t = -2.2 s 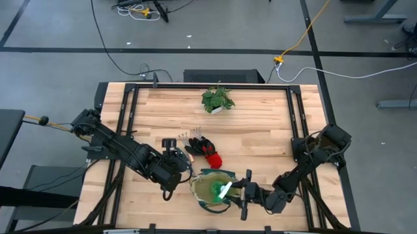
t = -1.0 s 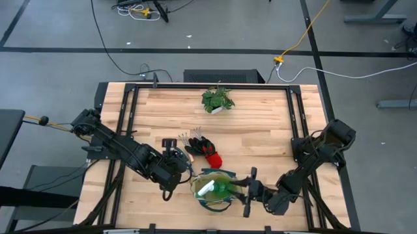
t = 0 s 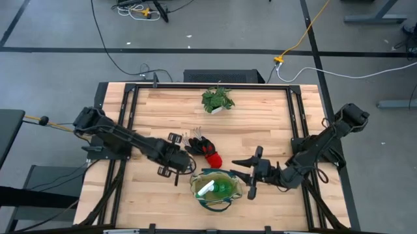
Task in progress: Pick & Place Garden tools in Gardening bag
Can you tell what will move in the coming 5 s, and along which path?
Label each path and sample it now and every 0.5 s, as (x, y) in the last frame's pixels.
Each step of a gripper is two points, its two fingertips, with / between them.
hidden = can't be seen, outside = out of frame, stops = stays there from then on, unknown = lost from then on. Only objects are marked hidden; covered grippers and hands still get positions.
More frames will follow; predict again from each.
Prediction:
teal-handled pruning shears: (185, 161) (185, 161) (185, 161) (185, 161) (185, 160) (187, 155) (191, 147) (195, 140) (202, 134) (210, 133) (213, 135)
robot's left gripper: (177, 152)/(175, 157) (180, 150)/(178, 155) (182, 149)/(180, 154) (182, 150)/(179, 154) (179, 153)/(178, 155) (171, 155)/(171, 157) (170, 149)/(169, 151) (183, 137)/(183, 140) (198, 128)/(199, 130) (208, 130)/(210, 133) (209, 130)/(211, 133)
robot's right gripper: (230, 170)/(232, 162) (228, 165)/(229, 157) (228, 166)/(230, 158) (229, 166)/(230, 158) (229, 166)/(230, 158) (229, 166)/(230, 158) (229, 166)/(230, 158) (227, 163)/(229, 155) (221, 151)/(224, 145) (218, 144)/(221, 138) (211, 141)/(215, 135)

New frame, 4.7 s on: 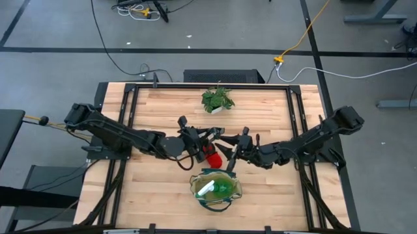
teal-handled pruning shears: (213, 135) (213, 135) (214, 137) (216, 141) (218, 142) (221, 153) (224, 163) (228, 171) (227, 179) (224, 181) (221, 185)
robot's left gripper: (210, 130)/(211, 132) (209, 131)/(211, 133) (209, 131)/(211, 134) (209, 139)/(210, 143) (205, 150)/(206, 156) (199, 146)/(202, 157) stops
robot's right gripper: (215, 143)/(218, 137) (211, 140)/(214, 134) (212, 138)/(213, 136) (213, 143)/(214, 141) (216, 147)/(217, 144) (222, 157)/(222, 155) (227, 170)/(227, 168) (233, 175)/(233, 172) (230, 183)/(230, 180) (230, 183)/(230, 181) (224, 188)/(224, 185)

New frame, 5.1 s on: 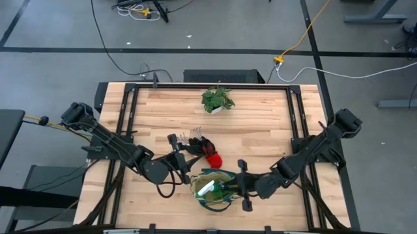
robot's left gripper: (199, 145)/(202, 155) (199, 145)/(202, 155) (199, 145)/(202, 155) (201, 144)/(204, 154) (200, 144)/(203, 153) (197, 143)/(200, 153) (184, 135)/(185, 143) (181, 129)/(182, 137) (177, 130)/(180, 137) (186, 137)/(185, 145) (185, 140)/(183, 147)
robot's right gripper: (224, 189)/(224, 187) (227, 188)/(227, 186) (228, 185)/(228, 183) (230, 187)/(229, 184) (228, 192)/(228, 184) (229, 183)/(228, 177) (227, 181)/(227, 175) stops

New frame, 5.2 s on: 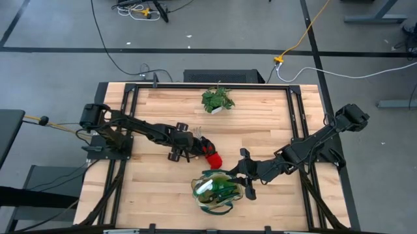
wooden-handled hand fork: (189, 147) hidden hidden hidden hidden hidden (181, 151) (183, 159) (190, 169) (203, 178) (210, 174)
robot's left gripper: (186, 139)/(184, 147) (190, 145)/(187, 152) (190, 146)/(187, 153) (186, 150)/(186, 153) (177, 153)/(176, 155) (174, 150)/(173, 153) (180, 149)/(179, 153) (185, 159)/(184, 162) (191, 169)/(189, 172) (203, 178)/(201, 182) (209, 174)/(208, 177)
robot's right gripper: (227, 181)/(226, 175) (227, 181)/(226, 175) (227, 181)/(226, 175) (227, 180)/(226, 174) (226, 178)/(226, 172) (226, 176)/(226, 170) (225, 174)/(226, 168) (224, 174)/(225, 168) (222, 174)/(222, 168) (221, 178)/(221, 172) (216, 180)/(215, 171)

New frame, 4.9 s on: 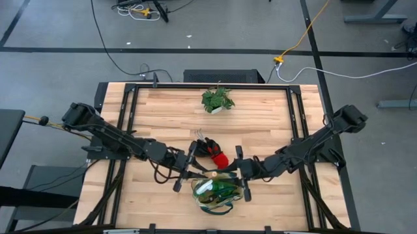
green spray bottle: (214, 186) (214, 186) (214, 186) (214, 186) (214, 186) (214, 186) (215, 187) (217, 185) (219, 178) stops
green gardening bag: (217, 190) (217, 190) (217, 190) (217, 190) (217, 190) (217, 190) (217, 190) (218, 188) (217, 181) stops
wooden-handled hand fork: (210, 175) (210, 173) (210, 172) (210, 172) (214, 174) (217, 177) (220, 180) (221, 179) (220, 175) stops
robot's right gripper: (218, 180)/(217, 173) (211, 177)/(210, 165) (209, 175)/(208, 169) (209, 174)/(208, 171) (214, 176)/(214, 173) (219, 179)/(219, 177) (223, 182)/(223, 180) (224, 184)/(224, 182) (222, 176)/(222, 174) stops

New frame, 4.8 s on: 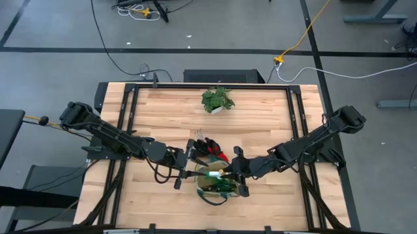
robot's left gripper: (208, 166)/(206, 175) (208, 167)/(206, 175) (208, 167)/(206, 175) (208, 167)/(206, 175) (208, 167)/(206, 175) (208, 167)/(206, 175) (208, 167)/(206, 175) (208, 167)/(206, 175) (207, 155)/(207, 162) (197, 129)/(199, 135) (191, 125)/(194, 130)
robot's right gripper: (221, 177)/(221, 174) (220, 177)/(220, 175) (222, 175)/(222, 173) (222, 179)/(221, 173) (220, 181)/(219, 173) (231, 169)/(231, 165) (241, 169)/(242, 168) (226, 181)/(226, 179) (225, 170)/(226, 169) stops

